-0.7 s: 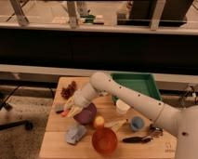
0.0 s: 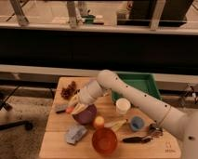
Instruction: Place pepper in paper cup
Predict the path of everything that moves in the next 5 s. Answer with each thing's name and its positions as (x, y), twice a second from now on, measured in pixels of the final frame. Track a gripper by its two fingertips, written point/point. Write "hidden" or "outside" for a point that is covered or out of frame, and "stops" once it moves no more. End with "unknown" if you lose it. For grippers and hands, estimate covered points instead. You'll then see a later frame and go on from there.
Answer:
red pepper: (73, 107) (77, 105) (80, 102) (83, 100) (86, 97) (93, 96) (99, 94) (106, 93) (110, 93) stops
robot's right gripper: (70, 108)/(70, 107) (74, 106)/(74, 105) (77, 103)/(77, 102) (80, 101)/(79, 100) (83, 98)/(83, 97) (89, 96)/(88, 95) (96, 95)/(96, 93) (103, 94)/(103, 92) (107, 93)/(107, 92) stops

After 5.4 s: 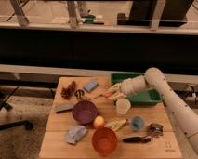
red pepper: (112, 93) (117, 93) (118, 95) (119, 96) (119, 97) (120, 98) (119, 99) (119, 99) (118, 99) (114, 104) (110, 112)
robot's right gripper: (109, 93)/(109, 92) (114, 94)/(114, 92) (113, 96)/(113, 94) (116, 97)/(116, 96) (117, 97)/(117, 96) (117, 98)/(117, 97) (116, 100)/(116, 98) (116, 106)/(114, 94) (118, 110)/(115, 90) stops

